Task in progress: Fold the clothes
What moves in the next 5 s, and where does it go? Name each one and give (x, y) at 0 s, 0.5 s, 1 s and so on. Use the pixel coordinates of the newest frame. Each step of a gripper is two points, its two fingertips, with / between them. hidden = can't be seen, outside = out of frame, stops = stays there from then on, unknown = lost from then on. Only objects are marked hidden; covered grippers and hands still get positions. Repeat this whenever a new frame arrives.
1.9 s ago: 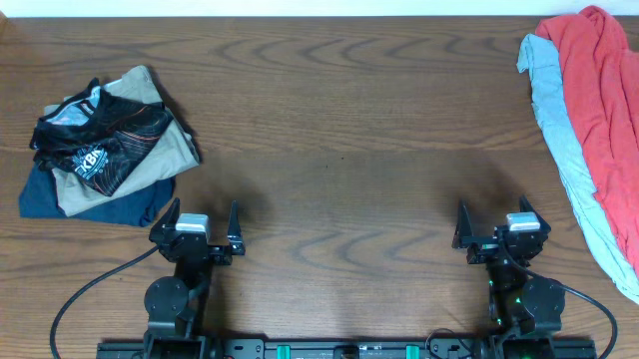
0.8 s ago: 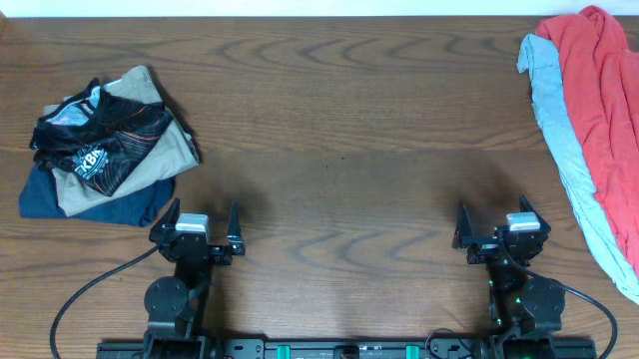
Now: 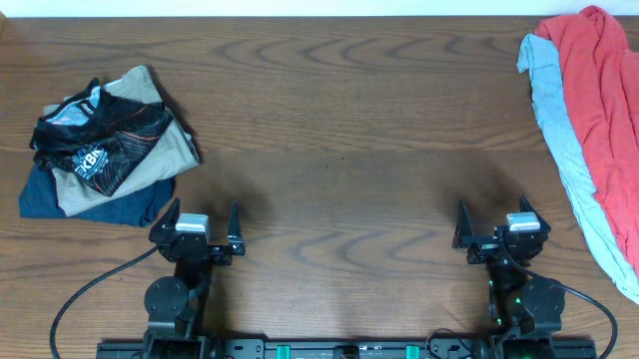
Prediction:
robot's left gripper: (180, 201)/(234, 205) (180, 201)/(234, 205) (180, 201)/(234, 205) (180, 201)/(234, 205) (185, 211)/(235, 210) (183, 223)/(234, 220) stops
robot's right gripper: (462, 202)/(518, 197) (462, 202)/(518, 197) (462, 202)/(518, 197) (462, 202)/(518, 197) (460, 205)/(514, 201) (463, 184)/(517, 181) (470, 141)/(522, 143) (559, 162)/(604, 181) (596, 201)/(626, 221) (617, 214)/(617, 214) (637, 164)/(637, 164)

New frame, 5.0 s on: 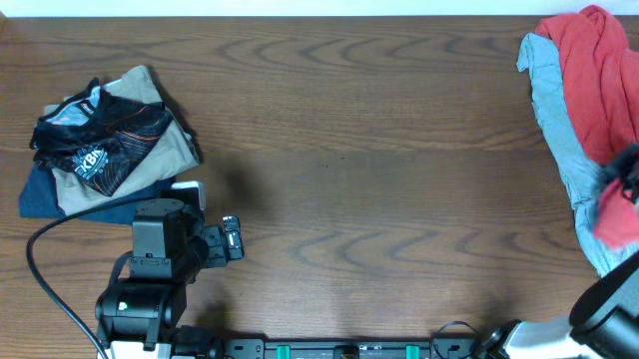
red t-shirt: (602, 118) (591, 90) (568, 96) (545, 102) (531, 110) (501, 127) (463, 148) (439, 162) (424, 124) (369, 170) (369, 180)
light blue shirt: (585, 168) (585, 168) (586, 168) (587, 168) (584, 168) (562, 172) (530, 180) (509, 191) (489, 201) (481, 201) (481, 201)
robot's left gripper: (186, 226)/(237, 222) (186, 226)/(237, 222) (186, 226)/(237, 222) (186, 226)/(237, 222) (186, 226)/(237, 221) (186, 226)/(237, 222) (187, 220)/(237, 210) (210, 218)/(254, 204) (226, 226)/(267, 211) stops
robot's right gripper: (637, 164)/(637, 164) (594, 78)/(595, 78) (433, 136)/(446, 135) (460, 127)/(500, 130) (454, 137)/(477, 137) (406, 175)/(406, 175) (401, 192)/(401, 192) (367, 214)/(367, 214) (366, 84)/(366, 84) (323, 160)/(325, 157) (383, 124)/(416, 109)

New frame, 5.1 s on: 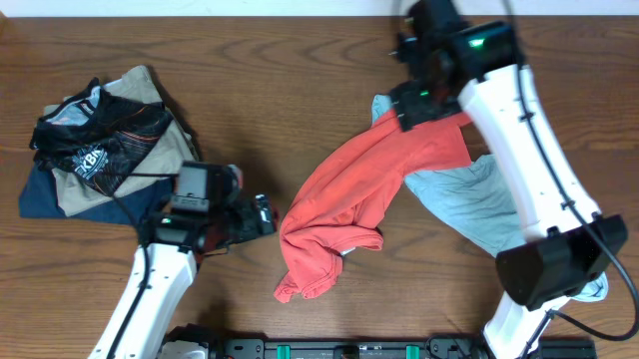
red t-shirt: (369, 182) (371, 177) (361, 174) (346, 172) (351, 181) (354, 185) stops
light blue shirt: (481, 201) (481, 201) (479, 200) (501, 201) (553, 204) (567, 195) (572, 197) (584, 199) (597, 207) stops
robot's left gripper: (236, 226)/(279, 215) (273, 237)/(311, 233) (276, 230)/(277, 230) (239, 197)/(240, 196) (234, 201)/(235, 201) stops
robot's right gripper: (403, 117)/(442, 105) (447, 160)/(485, 160) (425, 185)/(447, 181) (423, 168)/(423, 168) (553, 144)/(555, 145) (525, 121)/(543, 130) (480, 167)/(480, 167) (514, 149)/(514, 149) (580, 154)/(597, 165) (525, 135)/(550, 151) (440, 181)/(465, 187)

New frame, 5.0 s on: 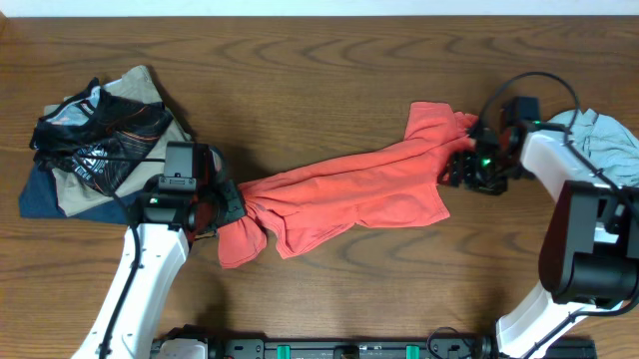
red t-shirt: (354, 185) (353, 183) (351, 181) (348, 178) (346, 174) stops
robot's left gripper: (233, 204)/(235, 204) (236, 180)/(237, 179) (215, 128)/(243, 120) (245, 208)/(284, 194) (281, 225)/(321, 217) (313, 232)/(352, 222) (342, 235)/(368, 221) (347, 238)/(368, 224) (349, 240)/(369, 226) (358, 234)/(366, 228) (359, 229)/(360, 229)
robot's right gripper: (440, 181)/(465, 187) (420, 225)/(420, 225) (390, 256)/(390, 256) (378, 266)/(378, 266) (393, 202)/(393, 202) (402, 200)/(402, 200) (399, 202)/(399, 202) (393, 212)/(393, 212) (383, 209)/(383, 209) (379, 204)/(379, 204) (378, 203)/(378, 203)

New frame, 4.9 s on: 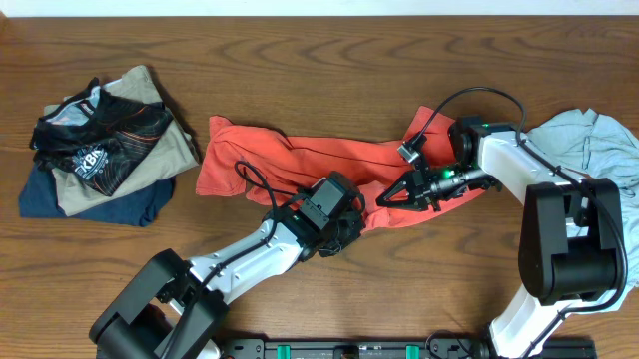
robot's left gripper: (359, 229)/(360, 229) (345, 249)/(346, 249) (305, 254)/(321, 247) (309, 249)/(336, 234) (319, 233)/(337, 223) (319, 227)/(330, 221) (319, 223)/(320, 223) (268, 233)/(269, 233) (273, 221)/(300, 208) (275, 220)/(301, 206) (272, 226)/(299, 212)
robot's right gripper: (378, 203)/(378, 203) (386, 206)/(388, 207) (426, 219)/(430, 220) (429, 220)/(433, 221) (429, 220)/(434, 221) (430, 221)/(434, 222) (430, 221)/(434, 222) (429, 220)/(433, 221) (421, 168)/(435, 168) (383, 172)/(385, 171) (367, 182)/(370, 180)

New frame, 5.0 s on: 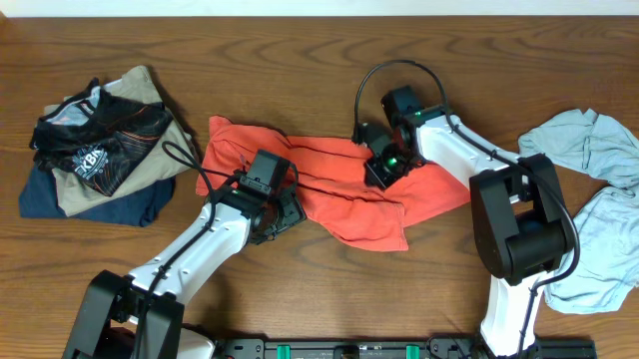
red t-shirt: (351, 178) (424, 143) (426, 143) (427, 144) (427, 144) (387, 151) (387, 151) (390, 151) (378, 175) (366, 193) (360, 196)
robot's left gripper: (272, 226)/(299, 212) (272, 226)/(299, 212) (292, 196)/(322, 182) (328, 182)/(356, 173) (345, 169)/(346, 169) (235, 140)/(264, 115) (304, 214)/(343, 196) (352, 209)/(372, 198) (326, 239)/(327, 238) (256, 227)/(258, 226) (254, 229)/(258, 227)
robot's right gripper: (367, 182)/(370, 180) (472, 127)/(492, 131) (450, 130)/(478, 136) (446, 146)/(477, 151) (447, 154)/(479, 158) (454, 156)/(488, 160) (454, 160)/(489, 163) (455, 164)/(489, 168) (456, 164)/(492, 167) (451, 194)/(487, 198) (443, 241)/(477, 248)

